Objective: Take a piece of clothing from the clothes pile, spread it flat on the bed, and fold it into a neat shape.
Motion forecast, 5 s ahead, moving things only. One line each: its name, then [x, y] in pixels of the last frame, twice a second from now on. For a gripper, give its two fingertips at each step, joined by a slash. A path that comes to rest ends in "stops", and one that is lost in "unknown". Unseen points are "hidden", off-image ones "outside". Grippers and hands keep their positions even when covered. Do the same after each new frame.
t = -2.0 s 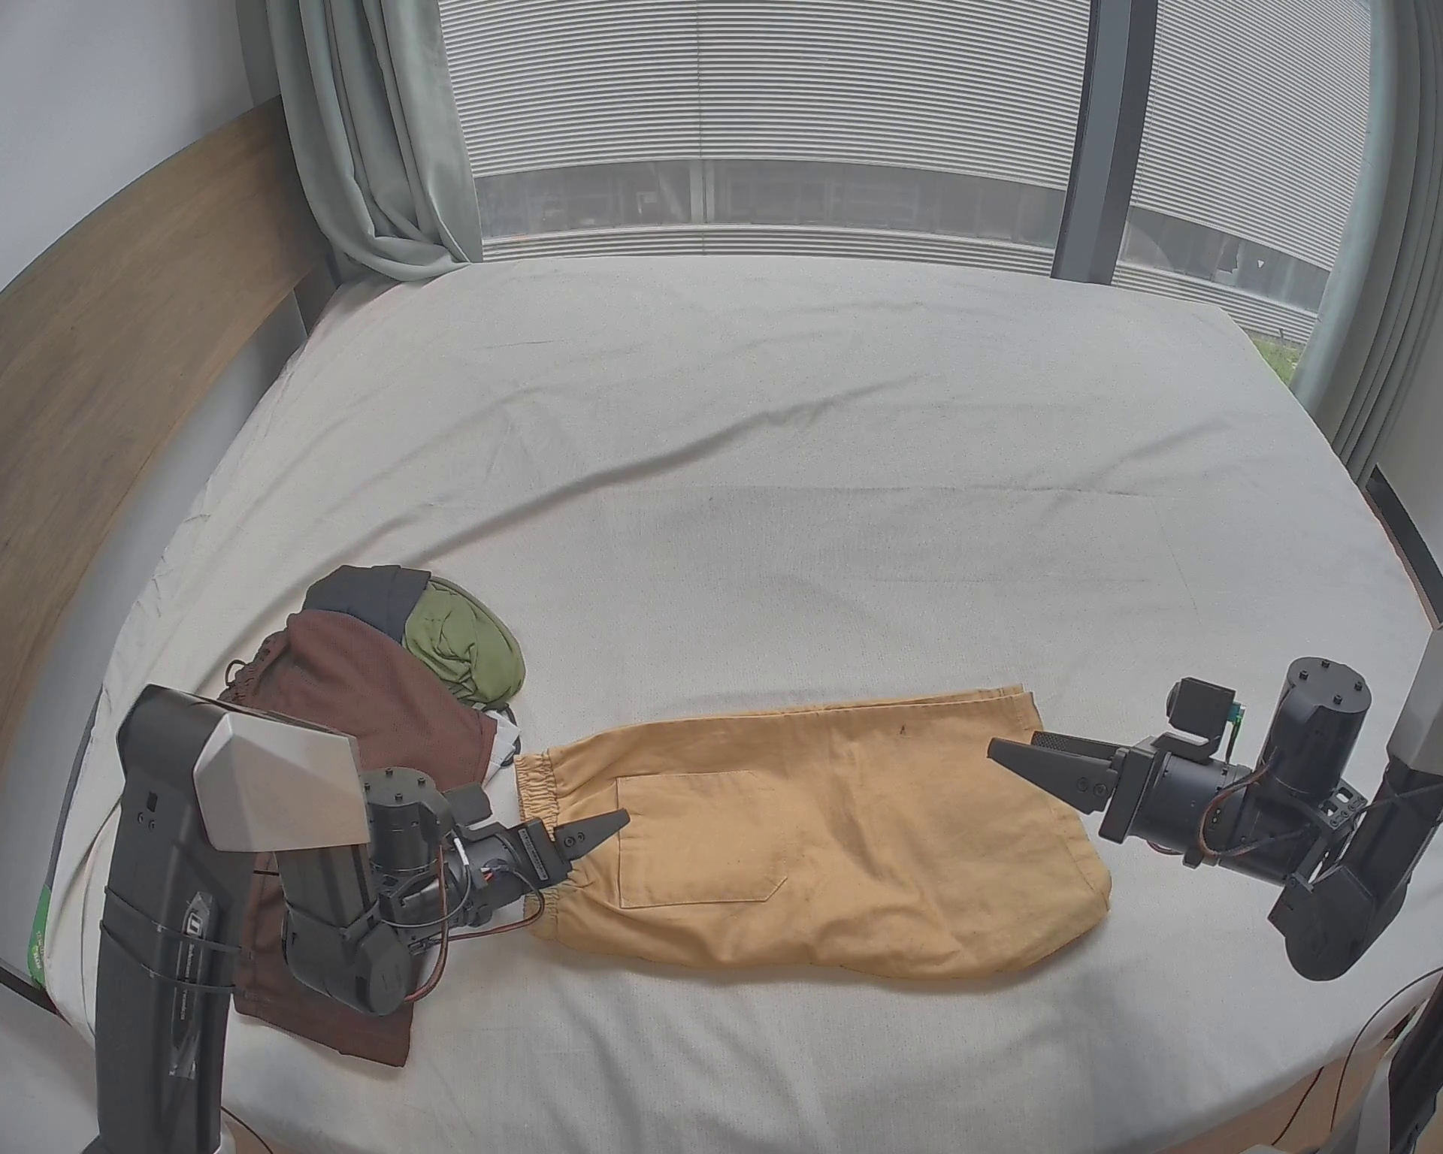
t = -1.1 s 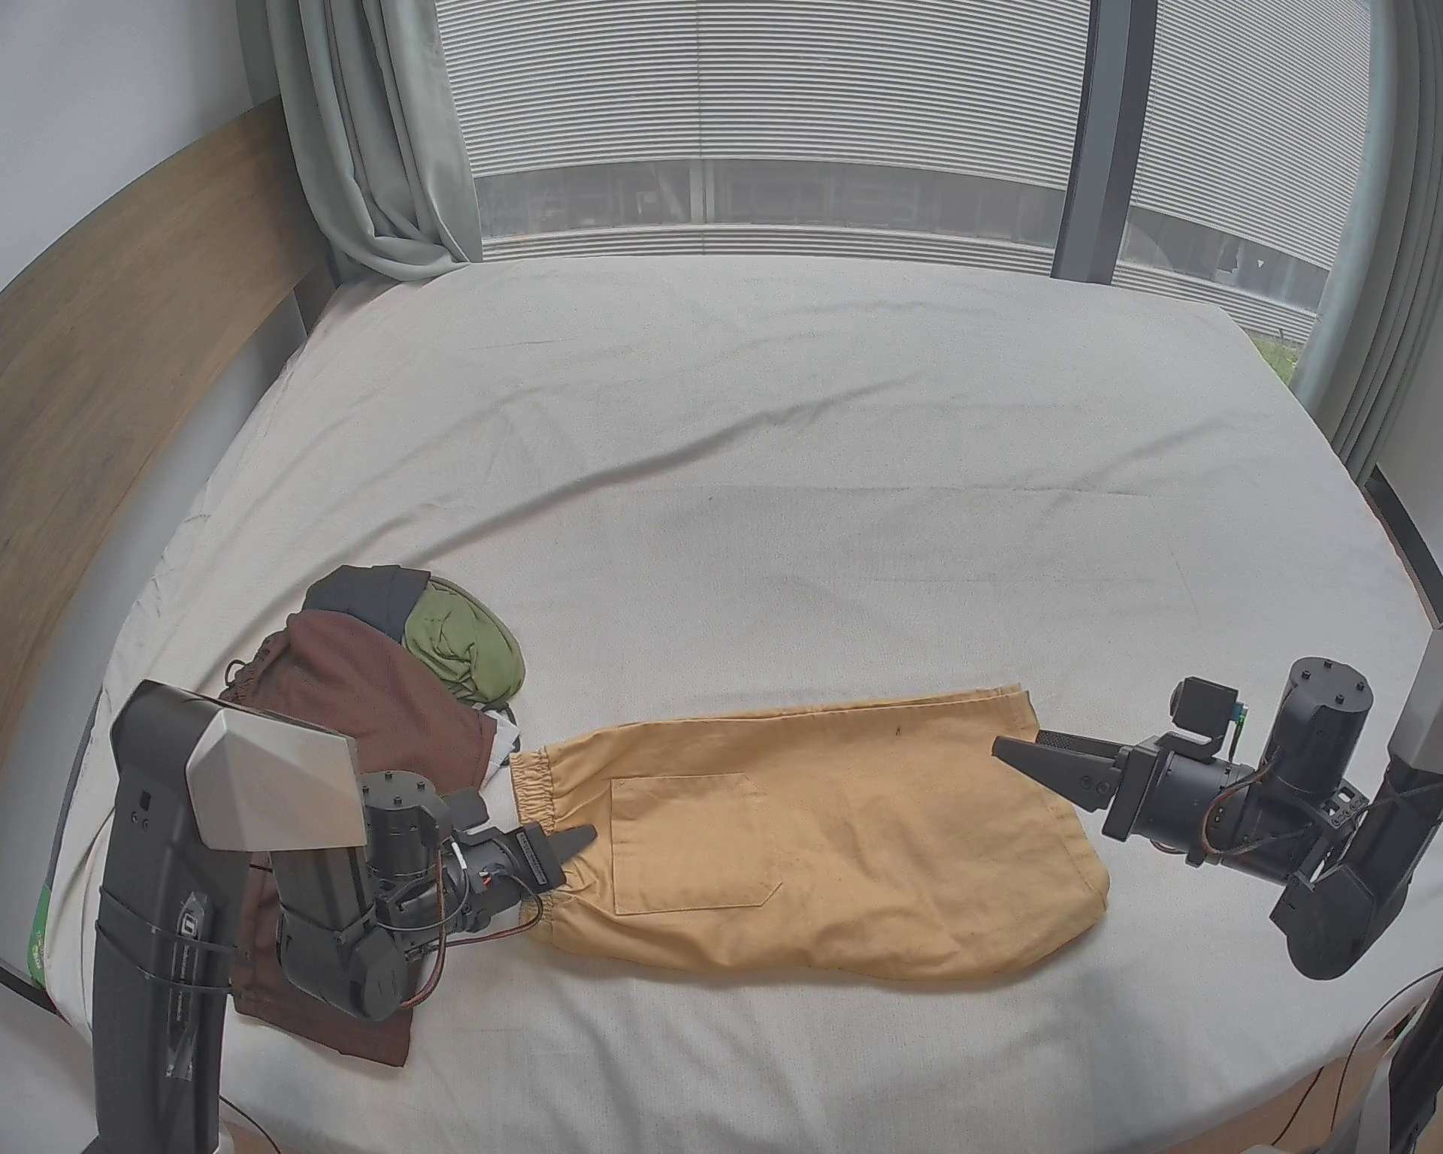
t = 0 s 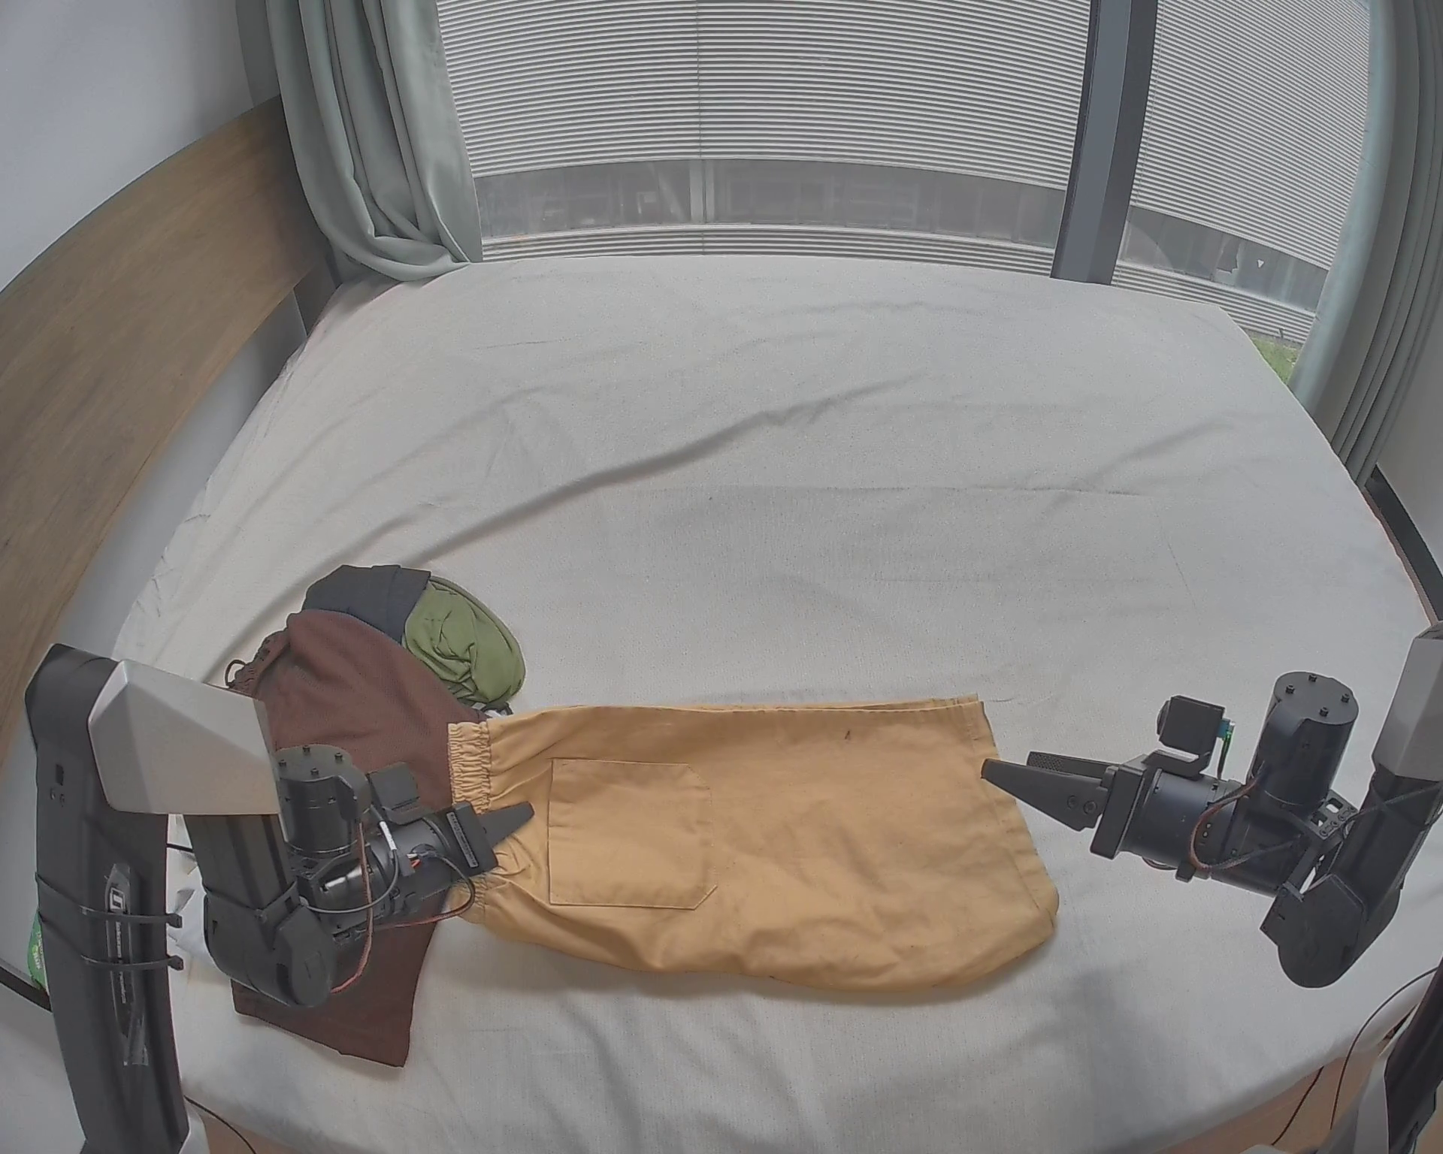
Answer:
tan shorts: [762, 843] [721, 845] [695, 845] [690, 838] [706, 831] [732, 828] [760, 827] [781, 831] [798, 836] [808, 842] [819, 848]
robot's left gripper: [515, 808]/[523, 805] [470, 810]/[477, 807] [445, 803]/[452, 799] [451, 782]/[456, 777] [508, 762]/[514, 756] [560, 755]/[566, 750] [624, 754]/[631, 750] [690, 737]/[696, 731] [747, 755]/[754, 750] [790, 774]/[797, 769] [792, 786]/[800, 781]
robot's right gripper: [990, 762]/[1035, 753] [981, 775]/[1028, 766] [975, 783]/[1023, 773] [972, 787]/[1021, 776] [970, 792]/[1019, 781] [970, 792]/[1019, 781] [982, 778]/[1031, 770] [1003, 755]/[1051, 751] [1014, 737]/[1061, 736] stops

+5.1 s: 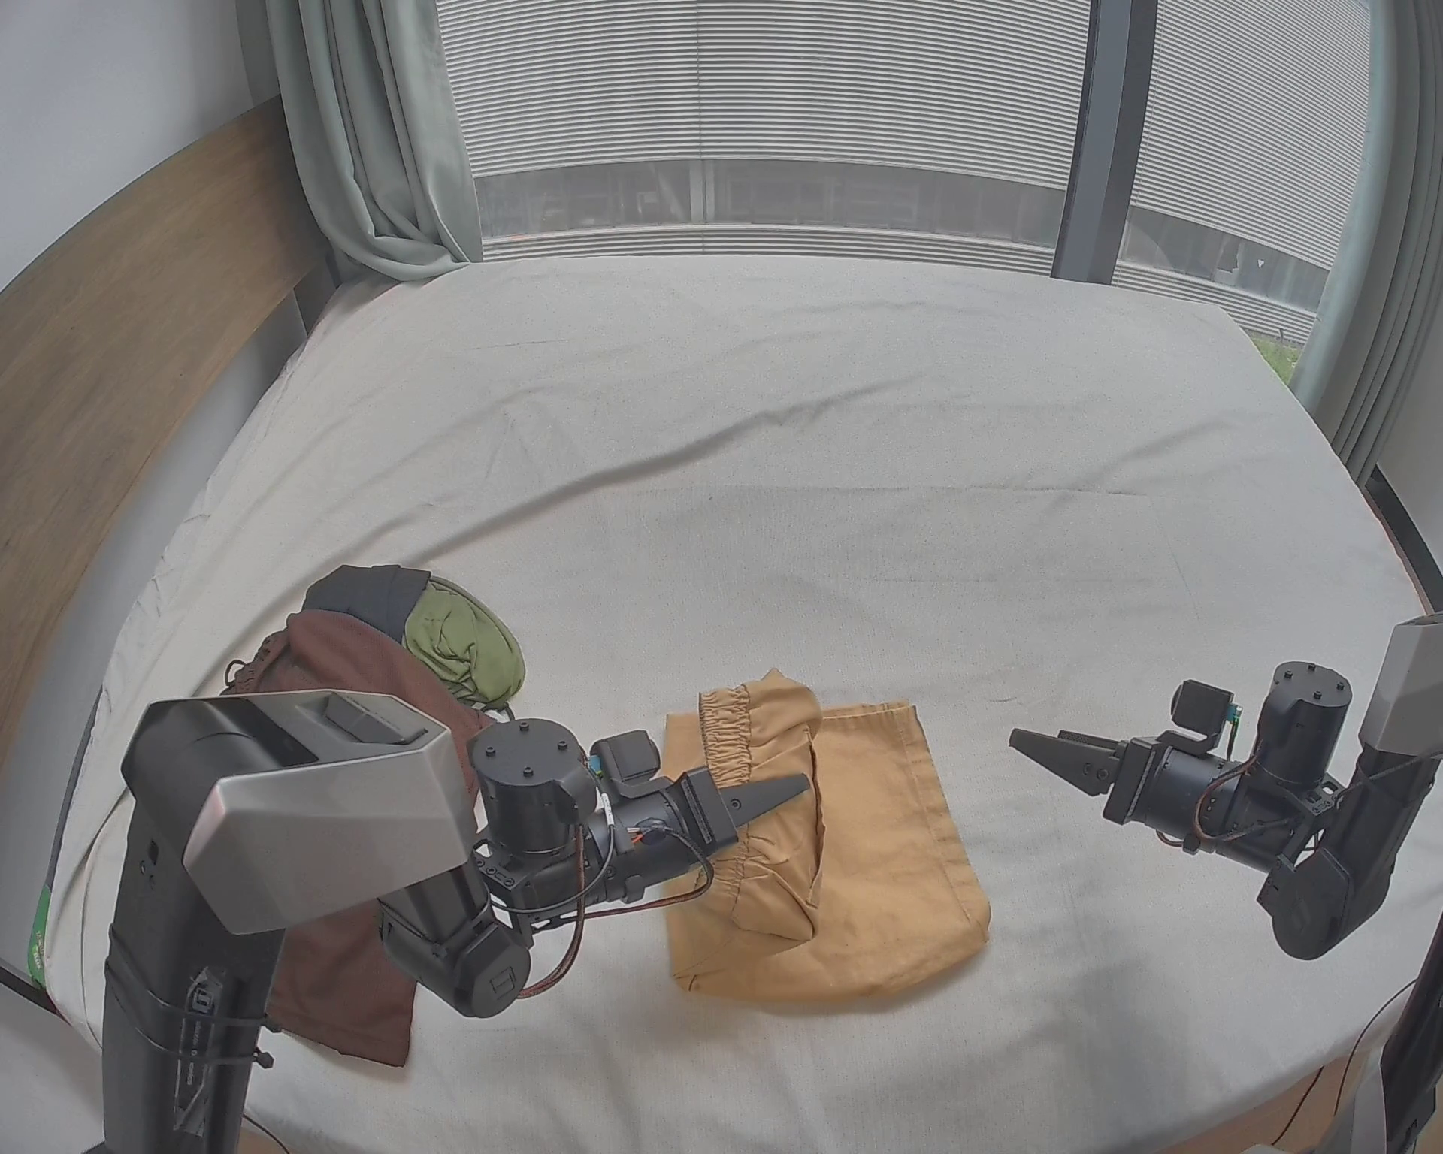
robot's left gripper: [788, 787]/[804, 776] [764, 795]/[819, 758] [734, 794]/[790, 760] [625, 771]/[682, 748] [487, 757]/[533, 752] [395, 755]/[437, 787] [383, 793]/[434, 858] [381, 803]/[430, 868] [387, 809]/[436, 875] [392, 816]/[441, 882] [394, 818]/[442, 885]
robot's right gripper: [1018, 731]/[1064, 731] [1016, 736]/[1063, 736] [1011, 746]/[1059, 746] [1005, 759]/[1053, 758] [990, 776]/[1041, 772] [977, 806]/[1029, 800] [960, 871]/[1016, 864] [932, 900]/[992, 897] [891, 899]/[953, 906] [886, 893]/[935, 901] [904, 898]/[917, 900]

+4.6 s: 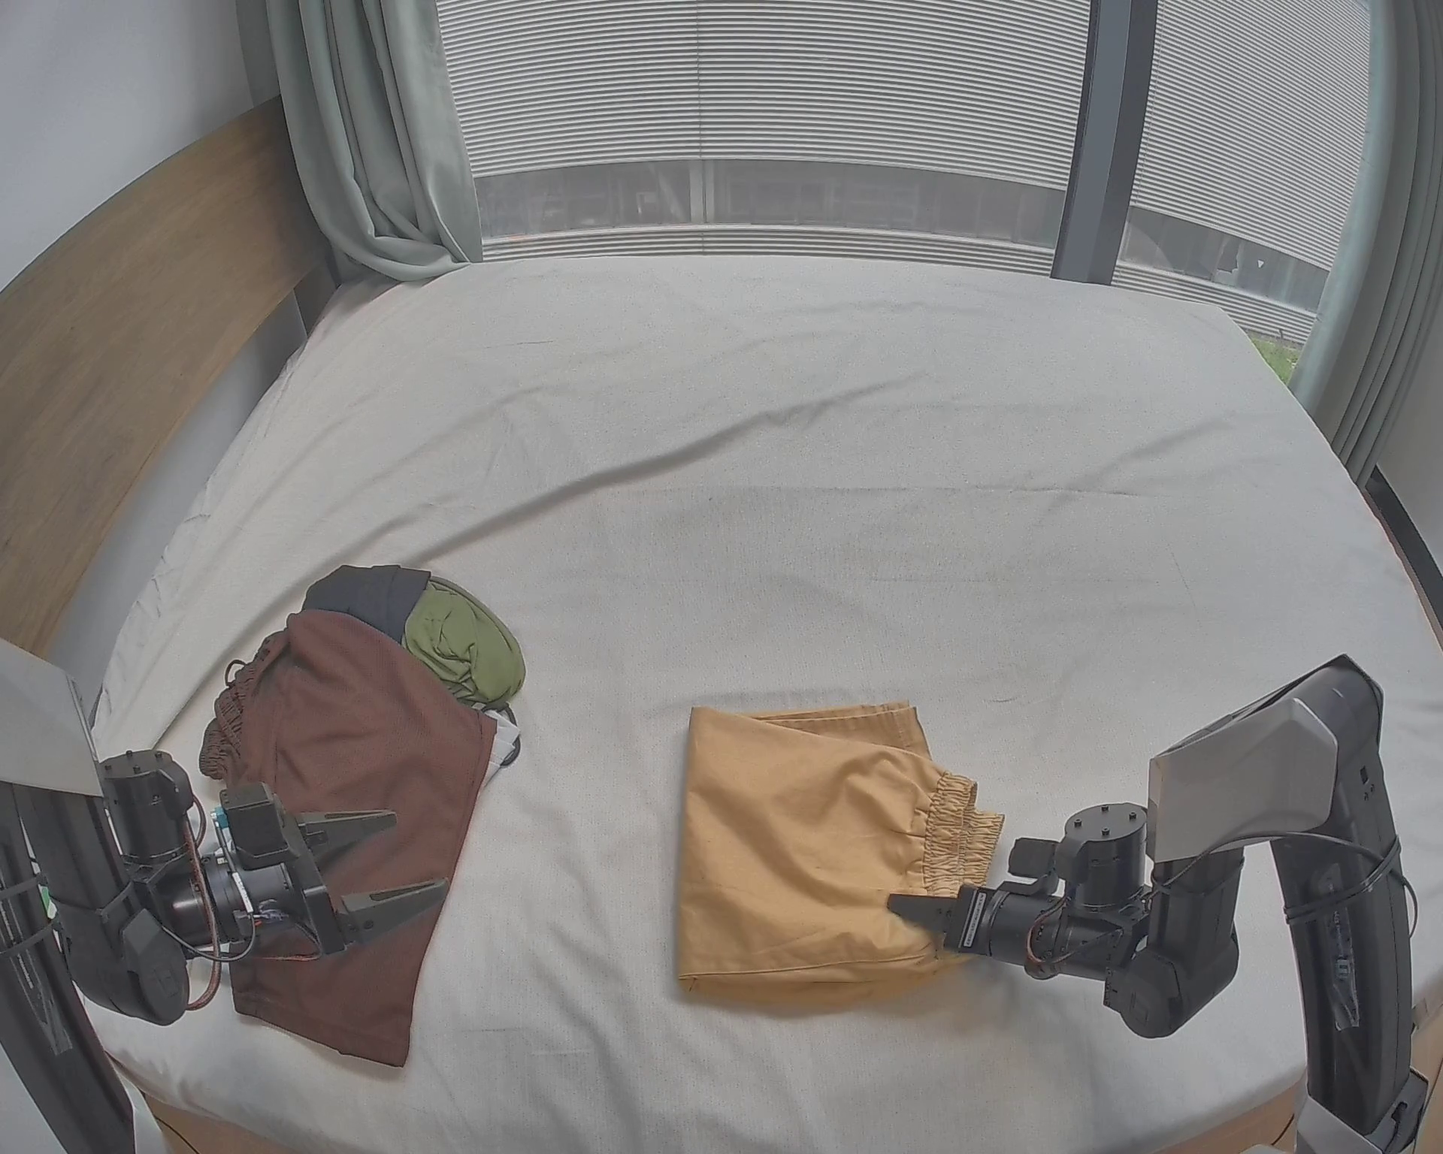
tan shorts: [830, 854] [830, 854] [826, 851] [823, 844] [818, 827] [805, 780] [789, 717] [778, 656] [775, 608] [770, 573] [762, 553]
robot's right gripper: [898, 897]/[923, 901] [904, 898]/[917, 900] [898, 879]/[911, 881] [896, 848]/[908, 851] [887, 801]/[898, 804] [866, 713]/[876, 715] [842, 637]/[851, 642] [831, 571]/[841, 578] [830, 523]/[840, 531] [820, 486]/[831, 495] [812, 475]/[822, 484]

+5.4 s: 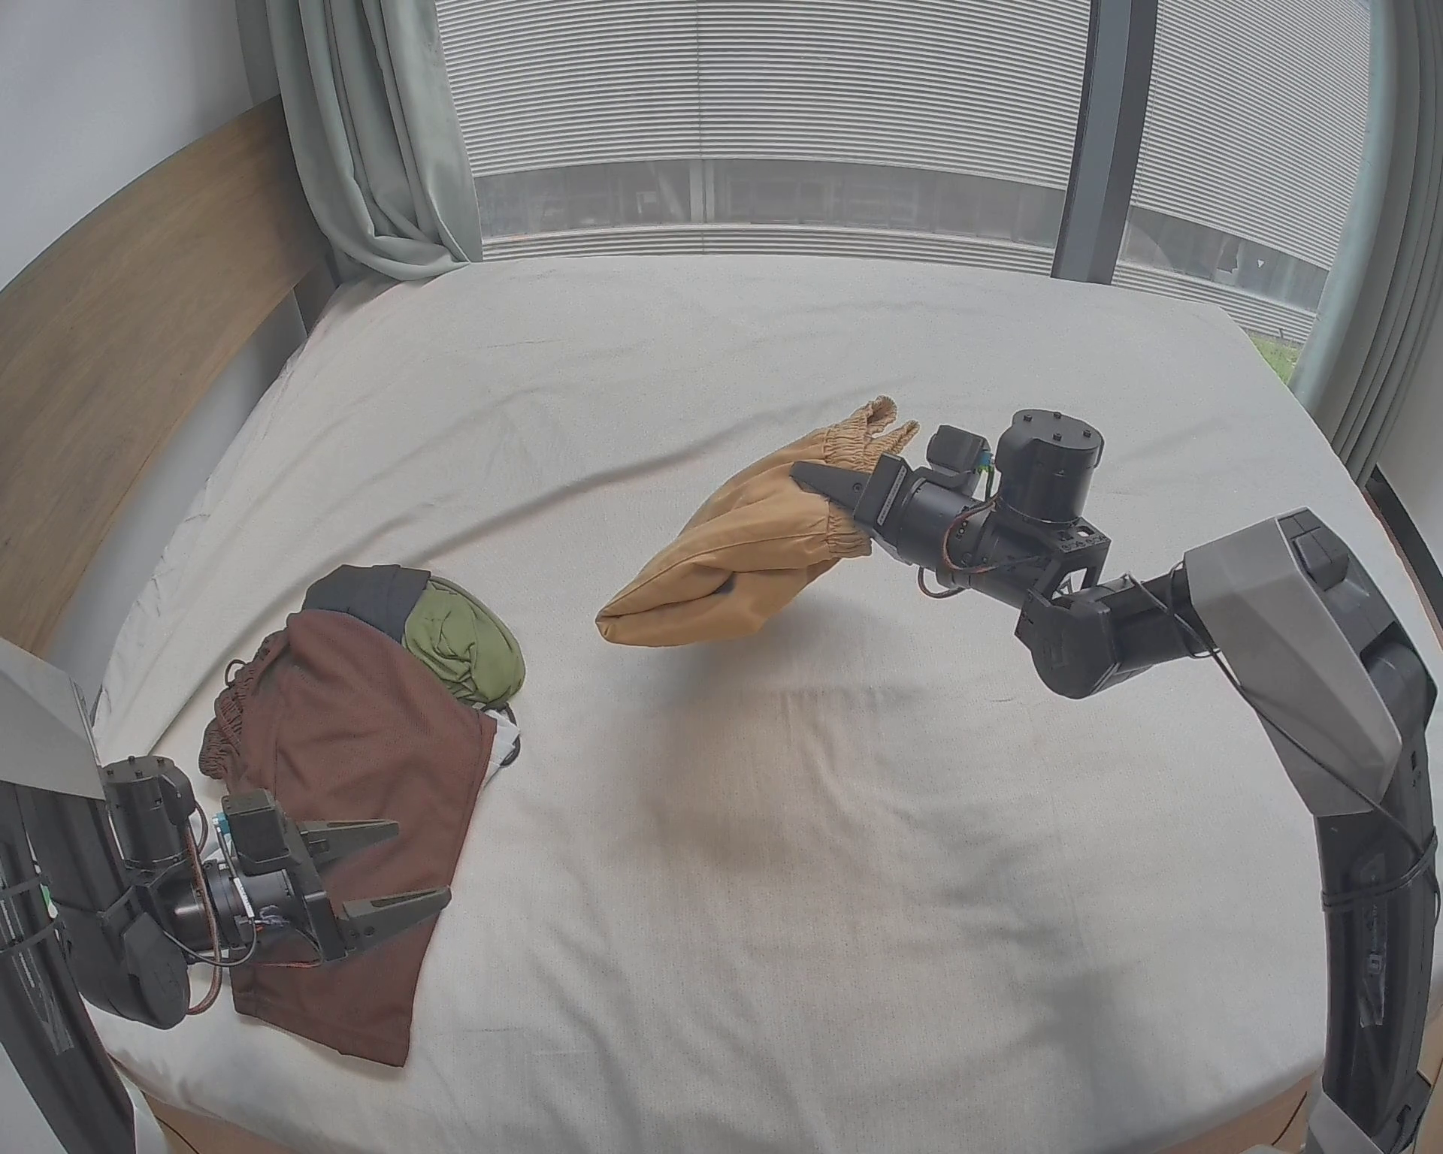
tan shorts: [751, 539] [753, 624] [768, 653] [776, 668] stops
robot's left gripper: [395, 826]/[443, 891] [396, 829]/[444, 893] [398, 830]/[445, 895] [399, 830]/[446, 895] [397, 829]/[444, 894] [397, 828]/[443, 894] [396, 826]/[443, 892] [393, 824]/[439, 889] [394, 825]/[439, 891] [382, 789]/[423, 870] [342, 762]/[373, 886]
robot's right gripper: [797, 468]/[808, 477] [812, 571]/[822, 578] [838, 640]/[848, 646] [845, 663]/[864, 674] [870, 623]/[915, 653] [893, 557]/[937, 591] [847, 557]/[894, 589] [825, 638]/[875, 659] [829, 629]/[883, 652] [902, 598]/[963, 614] [1081, 614]/[1141, 602]

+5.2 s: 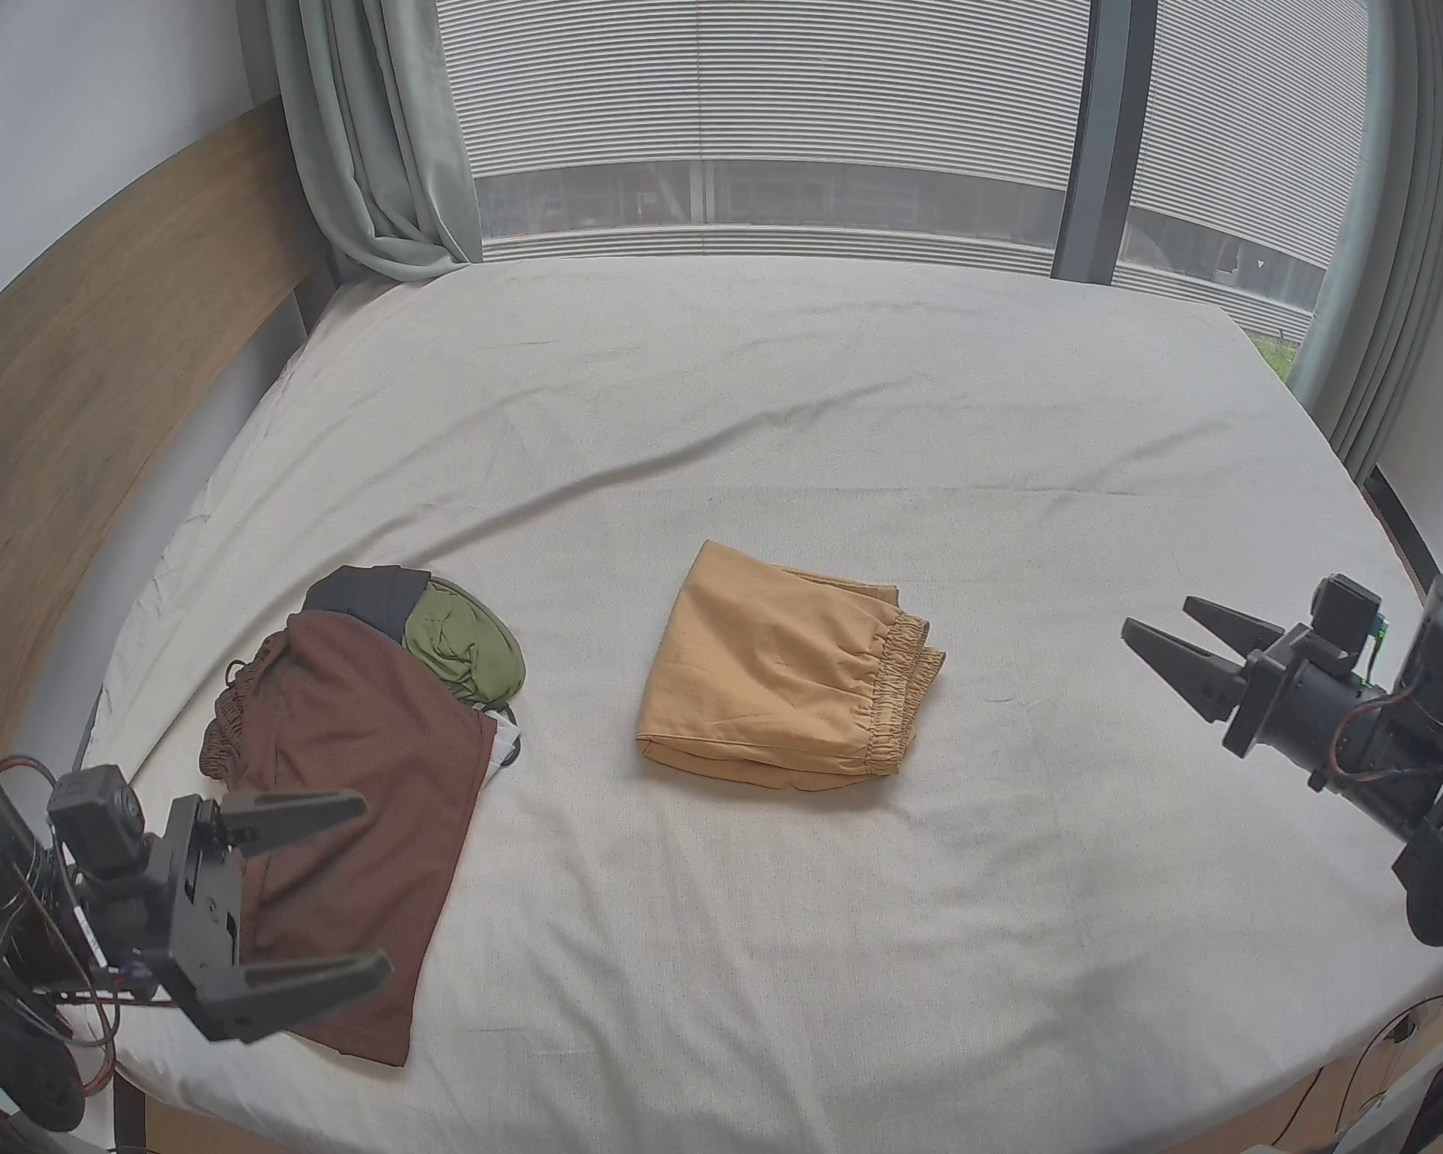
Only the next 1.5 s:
robot's left gripper: [360, 821]/[377, 981] [282, 1029]/outside [183, 1080]/outside [146, 997]/[222, 1152]
robot's right gripper: [1145, 622]/[1205, 598] [1271, 711]/[1320, 661] [1319, 959]/[1364, 866] [1376, 948]/[1441, 898]

